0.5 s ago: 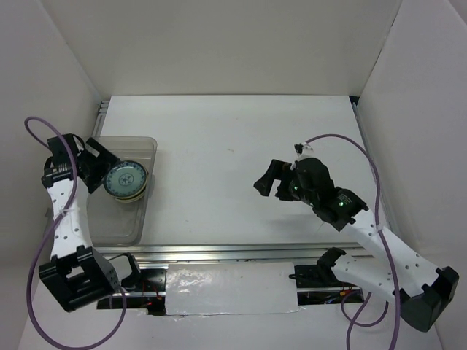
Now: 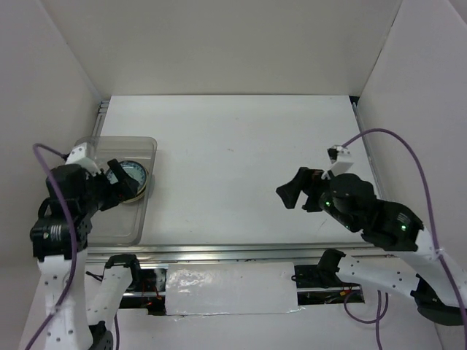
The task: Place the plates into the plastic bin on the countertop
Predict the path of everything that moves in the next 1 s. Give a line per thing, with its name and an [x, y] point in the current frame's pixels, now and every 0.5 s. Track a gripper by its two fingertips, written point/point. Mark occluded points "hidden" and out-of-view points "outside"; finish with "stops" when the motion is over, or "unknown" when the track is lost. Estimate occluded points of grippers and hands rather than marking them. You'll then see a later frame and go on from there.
robot's left gripper: [111, 192]/[137, 181] [93, 221]/[123, 210] [89, 226]/[118, 212]
robot's right gripper: [277, 187]/[302, 187] [333, 191]/[356, 193] [345, 194]/[372, 196]

